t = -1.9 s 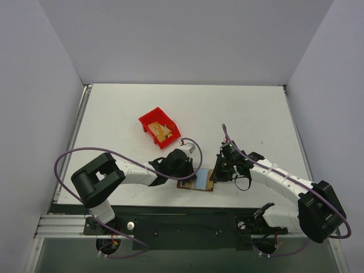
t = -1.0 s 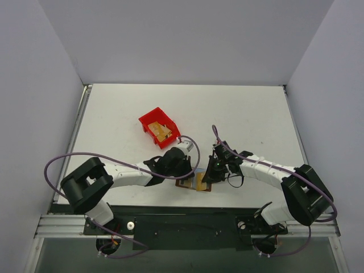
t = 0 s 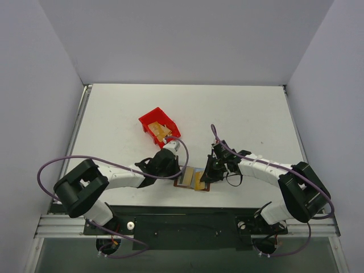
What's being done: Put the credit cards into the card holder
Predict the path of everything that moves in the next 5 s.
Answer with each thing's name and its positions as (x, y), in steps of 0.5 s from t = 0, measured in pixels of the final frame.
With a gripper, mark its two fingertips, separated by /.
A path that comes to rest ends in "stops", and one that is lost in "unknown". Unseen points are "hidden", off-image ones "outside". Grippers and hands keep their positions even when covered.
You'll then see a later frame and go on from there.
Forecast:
gold credit card: (200, 181) (198, 180) (198, 179) (198, 179) (198, 179) (203, 176) stops
robot's left gripper: (181, 173)/(181, 173) (176, 173)/(176, 173) (191, 170)/(191, 170) (194, 178)/(194, 178) (192, 177)/(192, 177) stops
robot's right gripper: (201, 181)/(201, 181) (199, 180)/(199, 180) (199, 179)/(199, 179) (199, 179)/(199, 179) (199, 178)/(199, 178) (203, 176)/(203, 176) stops

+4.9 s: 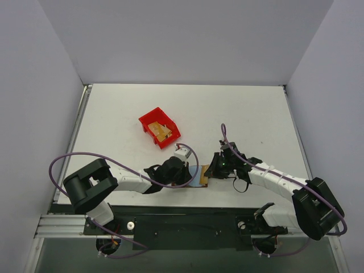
gold credit card: (204, 175) (203, 173) (200, 174) (198, 174) (193, 176) (180, 183) (178, 180) (184, 174) (190, 171) (191, 174) (191, 175)
robot's left gripper: (191, 177)/(191, 177) (191, 177)/(191, 177) (190, 178)/(190, 178) (188, 175)/(188, 175) (181, 167)/(181, 167) (170, 169)/(170, 169) (170, 175)/(170, 175) stops
robot's right gripper: (205, 174)/(205, 174) (203, 173)/(203, 173) (200, 174)/(200, 174) (198, 174)/(198, 174) (191, 177)/(191, 177) (180, 183)/(180, 183) (178, 179)/(178, 179) (183, 172)/(183, 172) (189, 171)/(189, 171) (192, 174)/(192, 174) (191, 176)/(191, 176)

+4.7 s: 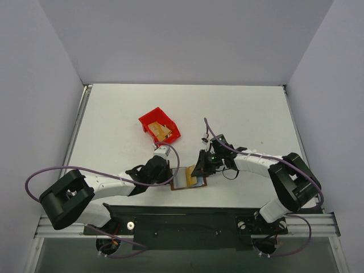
gold credit card: (192, 175) (191, 175) (190, 176) (189, 176) (189, 176) (190, 176) (190, 176) (189, 177) (186, 180) stops
robot's right gripper: (192, 175)/(192, 175) (190, 176)/(190, 176) (190, 176)/(190, 176) (189, 176)/(189, 176) (188, 176)/(188, 176) (190, 176)/(190, 176) (190, 176)/(190, 176) (190, 177)/(190, 177) (186, 179)/(186, 179) stops

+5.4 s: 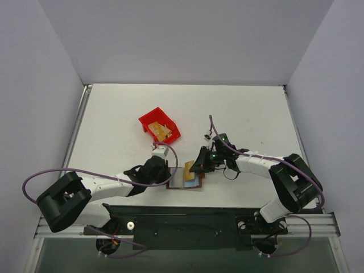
gold credit card: (189, 171) (188, 174) (188, 176) (187, 177) (187, 177) (184, 179) (183, 179) (184, 178) (183, 178) stops
robot's right gripper: (190, 171)/(190, 171) (189, 174)/(189, 174) (189, 176)/(189, 176) (187, 177)/(187, 177) (187, 177)/(187, 177) (183, 180)/(183, 180) (184, 178)/(184, 178) (185, 177)/(185, 177) (183, 177)/(183, 177) (179, 178)/(179, 178) (178, 177)/(182, 178)

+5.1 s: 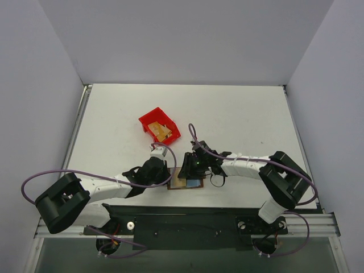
robot's left gripper: (170, 176)/(170, 176) (170, 176)/(170, 176) (170, 176)/(170, 176) (170, 176)/(170, 176) (168, 177)/(168, 177) (163, 176)/(163, 176) (163, 177)/(163, 177) (164, 177)/(164, 177) (156, 174)/(157, 174) (134, 126)/(141, 123) (137, 96)/(147, 98)
robot's right gripper: (180, 176)/(184, 177) (188, 178)/(190, 178) (189, 178)/(189, 178) (184, 179)/(184, 179) (182, 179)/(182, 179) (181, 179)/(181, 179) (180, 179)/(180, 179) (180, 179)/(180, 179) (182, 168)/(182, 168) (189, 154)/(191, 154) (193, 156)/(196, 156)

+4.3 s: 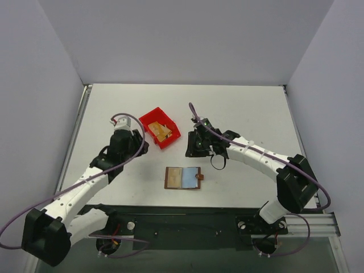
red plastic bin: (160, 128) (160, 128) (160, 128) (160, 128) (160, 129) (160, 128) (163, 126) (163, 132) (168, 154) (169, 166) (164, 164)
robot's left gripper: (140, 146)/(148, 144) (137, 103)/(147, 102) (142, 103)/(151, 107) (151, 111)/(158, 116) (152, 110)/(158, 114) (153, 110)/(158, 114) (156, 112)/(156, 112) (148, 118)/(150, 118) (152, 142)/(154, 141) (150, 158)/(152, 158) (146, 157)/(148, 156)
robot's right gripper: (186, 155)/(189, 155) (192, 153)/(194, 153) (194, 159)/(196, 159) (194, 160)/(197, 160) (194, 160)/(197, 160) (195, 160)/(197, 160) (195, 160)/(197, 160) (199, 157)/(201, 157) (198, 149)/(199, 149) (184, 166)/(186, 164) (172, 167)/(175, 165)

